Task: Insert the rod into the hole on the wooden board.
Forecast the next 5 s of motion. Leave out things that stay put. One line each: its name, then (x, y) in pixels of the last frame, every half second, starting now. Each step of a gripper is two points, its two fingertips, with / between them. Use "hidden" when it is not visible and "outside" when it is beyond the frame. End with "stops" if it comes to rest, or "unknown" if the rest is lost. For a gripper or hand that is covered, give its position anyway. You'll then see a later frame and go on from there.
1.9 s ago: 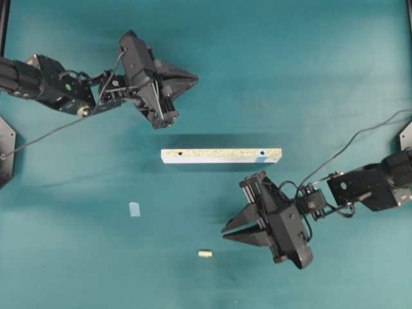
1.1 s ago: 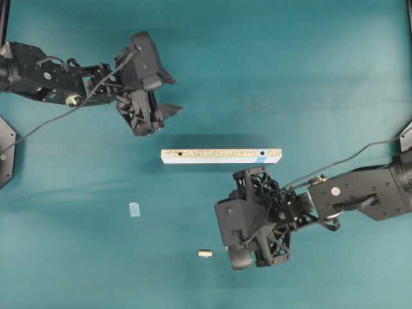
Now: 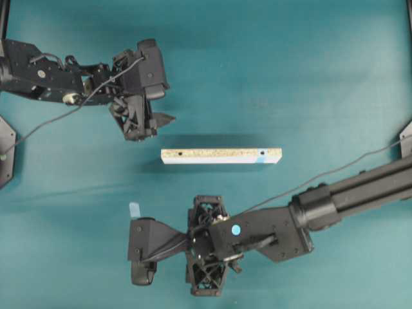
small wooden rod: hidden hidden hidden hidden hidden hidden hidden hidden (205, 191) (222, 166) (234, 148)
robot's left gripper: (165, 83)/(172, 122) (164, 84)/(171, 123) (164, 84)/(171, 123) (163, 85)/(170, 124) (162, 88)/(169, 127) (160, 90)/(166, 129) (159, 90)/(165, 129) (159, 93)/(165, 132) (158, 95)/(163, 134) (156, 98)/(160, 138) (154, 112)/(155, 152)
robot's right gripper: (186, 267)/(192, 230) (184, 270)/(192, 233) (182, 270)/(190, 235) (185, 262)/(188, 246) (187, 261)/(189, 250) (188, 256)/(189, 252) (176, 245)/(177, 240) (169, 238)/(170, 233) (198, 199)/(198, 195) (220, 170)/(220, 166) (240, 147)/(240, 142)

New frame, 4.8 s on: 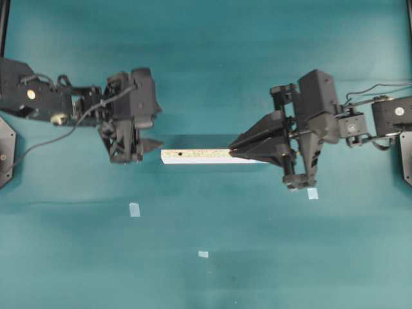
small wooden rod: (232, 151) (237, 145) (241, 139) (245, 133) (247, 134) (250, 136) (253, 139) (256, 143) (259, 146) (259, 144) (258, 147)
robot's left gripper: (158, 106)/(160, 146) (142, 108)/(143, 151) (158, 127)/(158, 168) (173, 131)/(172, 172) (178, 133)/(178, 172) (177, 141)/(177, 163) (177, 142)/(177, 163) (176, 146)/(176, 162) (175, 148)/(175, 162) stops
robot's right gripper: (233, 152)/(232, 148) (242, 141)/(242, 136) (243, 134)/(243, 130) (246, 135)/(246, 131) (249, 137)/(249, 133) (250, 137)/(250, 133) (259, 143)/(258, 139) (257, 145)/(256, 141) (261, 147)/(261, 143) stops

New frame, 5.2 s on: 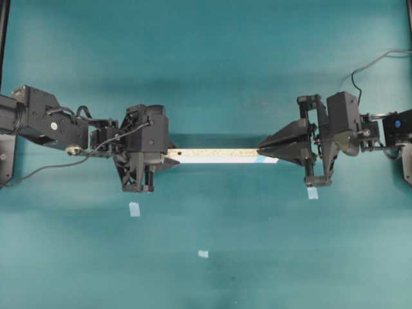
robot's right gripper: (261, 151)/(261, 147) (258, 153)/(257, 149) (259, 154)/(258, 150) (263, 154)/(263, 150) (268, 154)/(268, 150) (264, 153)/(263, 149) (262, 151)/(262, 147) (264, 152)/(263, 148) (260, 152)/(260, 148) (263, 153)/(262, 149) (262, 160)/(261, 156)

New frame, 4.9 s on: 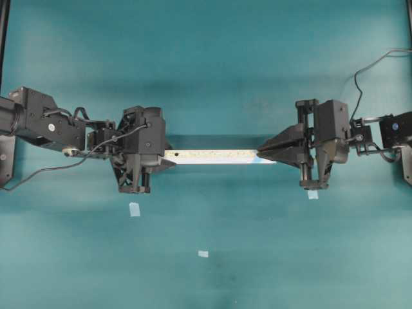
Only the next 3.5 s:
robot's left gripper: (170, 151)/(169, 163) (169, 151)/(169, 165) (172, 139)/(171, 176) (172, 140)/(171, 176) (172, 138)/(171, 175) (154, 132)/(153, 171) (150, 130)/(149, 169) (150, 130)/(149, 168)
robot's right gripper: (262, 158)/(261, 154) (262, 160)/(262, 156) (267, 158)/(267, 154) (258, 157)/(258, 149) (260, 164)/(260, 124) (279, 160)/(278, 119) (291, 161)/(290, 121) (292, 162)/(291, 122)

